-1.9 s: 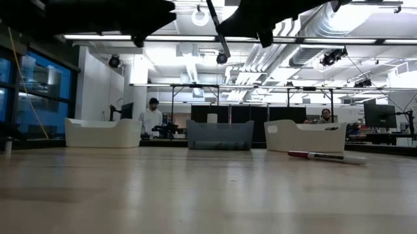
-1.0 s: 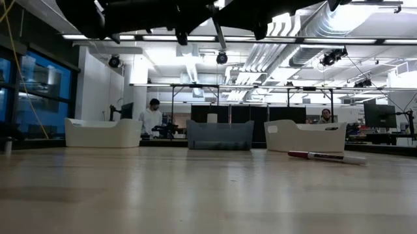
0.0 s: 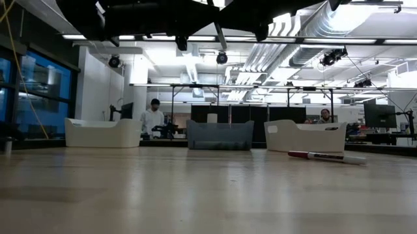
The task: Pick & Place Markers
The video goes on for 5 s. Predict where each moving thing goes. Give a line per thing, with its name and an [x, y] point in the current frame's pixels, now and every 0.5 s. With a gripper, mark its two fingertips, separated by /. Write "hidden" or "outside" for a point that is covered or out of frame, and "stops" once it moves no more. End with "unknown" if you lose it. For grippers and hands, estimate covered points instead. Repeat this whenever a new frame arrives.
black-capped marker: [216, 19] [216, 21] [189, 46] [162, 70] [135, 94] [117, 98] [109, 103] [107, 116] [106, 126] [106, 127] hidden
robot's left gripper: [219, 14]/[219, 12] [219, 17]/[219, 15] [209, 38]/[209, 36] [173, 75]/[173, 75] [137, 96]/[138, 96] [116, 101]/[117, 101] [111, 104]/[111, 105] [111, 118]/[111, 119] [106, 128]/[106, 129] [106, 128]/[106, 129] [103, 128]/[103, 131]
robot's right gripper: [213, 20]/[214, 22] [223, 30]/[226, 34] [241, 54]/[245, 57] [251, 73]/[255, 76] [253, 76]/[257, 81] [251, 72]/[256, 76] stops

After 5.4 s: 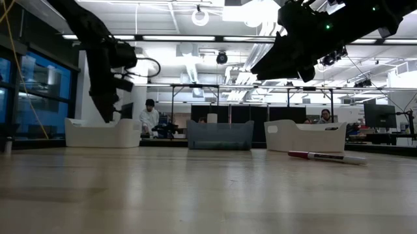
red-capped marker: [327, 158] [327, 158] [327, 158] [327, 158] [327, 158] [327, 158] [327, 158] [329, 157] [328, 157] [327, 157] [301, 139]
robot's left gripper: [105, 119]/[106, 122] [134, 90]/[134, 87] [151, 66]/[146, 58] [155, 55]/[147, 46] [141, 58]/[133, 48] [139, 58]/[131, 48] [138, 61]/[129, 51] stops
robot's right gripper: [252, 71]/[256, 76] [252, 72]/[256, 76] [252, 74]/[256, 79] [276, 86]/[283, 91] [301, 105]/[309, 110] [318, 127]/[326, 128] [331, 149]/[338, 147] [348, 174]/[353, 172] [353, 176]/[354, 175] [353, 176]/[354, 175] [342, 167]/[342, 167]

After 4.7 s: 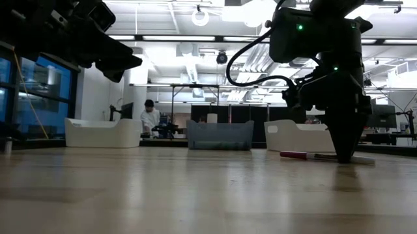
red-capped marker: [327, 157] [284, 127] [241, 97] [197, 66] [183, 29] [183, 17] [183, 21] [183, 23] [182, 26] [177, 34] [150, 57]
robot's left gripper: [138, 62]/[129, 52] [138, 62]/[130, 53] [141, 61]/[133, 51] [148, 50]/[142, 40] [161, 24]/[158, 14] [189, 22]/[189, 14] [193, 18]/[193, 13] [193, 17]/[193, 16] [193, 20]/[193, 19] [188, 30]/[189, 29] [160, 59]/[161, 58]
robot's right gripper: [352, 175]/[352, 175] [330, 162]/[330, 162] [258, 136]/[259, 136] [202, 79]/[203, 79] [186, 44]/[186, 44] [182, 29]/[183, 29] [183, 33]/[183, 33] [183, 35]/[183, 36] [183, 36]/[186, 39] [205, 48]/[211, 51] [226, 78]/[233, 80]

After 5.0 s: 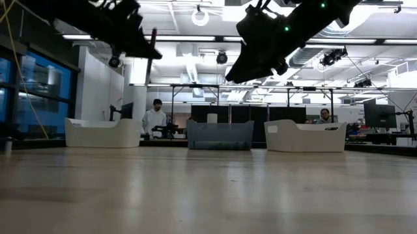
red-capped marker: [150, 57] [133, 73] [120, 83] [114, 96] [109, 110] [109, 112] [109, 118] [110, 120] [110, 122] [111, 124] hidden
robot's left gripper: [160, 59]/[161, 58] [140, 79]/[141, 78] [127, 85]/[128, 85] [121, 96]/[122, 96] [113, 114]/[114, 115] [113, 117]/[113, 118] [112, 123]/[112, 124] [111, 126]/[110, 126] [109, 129]/[108, 130] stops
robot's right gripper: [226, 78]/[233, 80] [227, 79]/[233, 82] [226, 79]/[232, 82] [226, 79]/[232, 82] [225, 76]/[231, 80] [223, 74]/[230, 78] [225, 76]/[231, 80] [231, 87]/[237, 89] [228, 84]/[234, 87] [226, 80]/[232, 84] [226, 80]/[231, 84]

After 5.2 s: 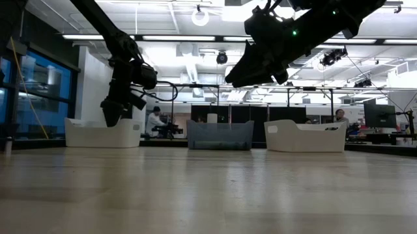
robot's left gripper: [110, 129]/[109, 131] [117, 114]/[117, 114] [130, 87]/[130, 87] [126, 76]/[126, 76] [122, 84]/[122, 84] [115, 64]/[115, 64] [110, 61]/[110, 61] [105, 79]/[105, 79] [103, 85]/[103, 85] [105, 86]/[105, 86] [99, 85]/[99, 85]
robot's right gripper: [226, 80]/[231, 84] [230, 83]/[234, 86] [267, 75]/[270, 77] [286, 67]/[288, 73] [282, 57]/[283, 64] [295, 57]/[296, 64] [296, 53]/[296, 61] [296, 75]/[296, 81] [311, 113]/[309, 117] [314, 86]/[313, 91] [339, 57]/[330, 65]

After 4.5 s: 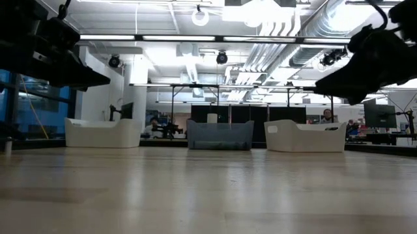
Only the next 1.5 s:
robot's right gripper: [314, 86]/[313, 91] [339, 57]/[330, 65] stops

